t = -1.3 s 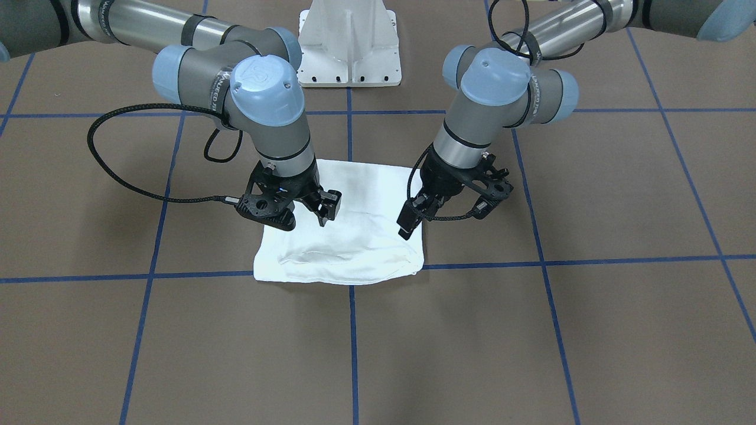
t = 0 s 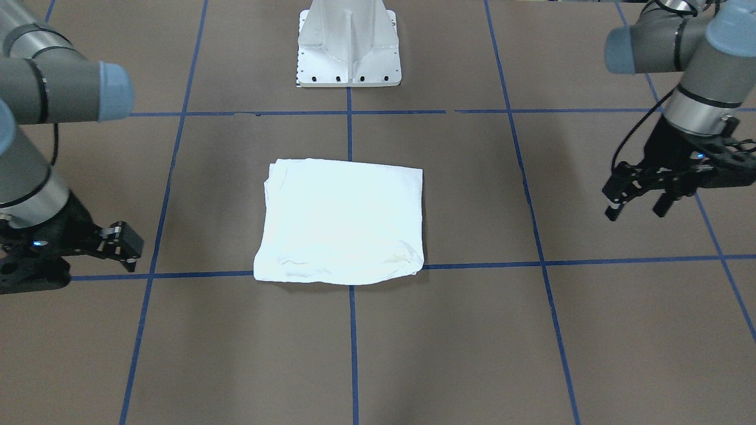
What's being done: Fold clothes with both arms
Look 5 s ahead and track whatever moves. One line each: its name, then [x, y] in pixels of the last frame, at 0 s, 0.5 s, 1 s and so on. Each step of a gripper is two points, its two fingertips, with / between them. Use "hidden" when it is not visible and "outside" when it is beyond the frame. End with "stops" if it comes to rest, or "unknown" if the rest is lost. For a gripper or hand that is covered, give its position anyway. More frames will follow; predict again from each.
robot's left gripper: [657, 216]/[612, 219] outside outside outside outside outside outside outside outside outside outside
robot's right gripper: [132, 267]/[71, 272] outside outside outside outside outside outside outside outside outside outside

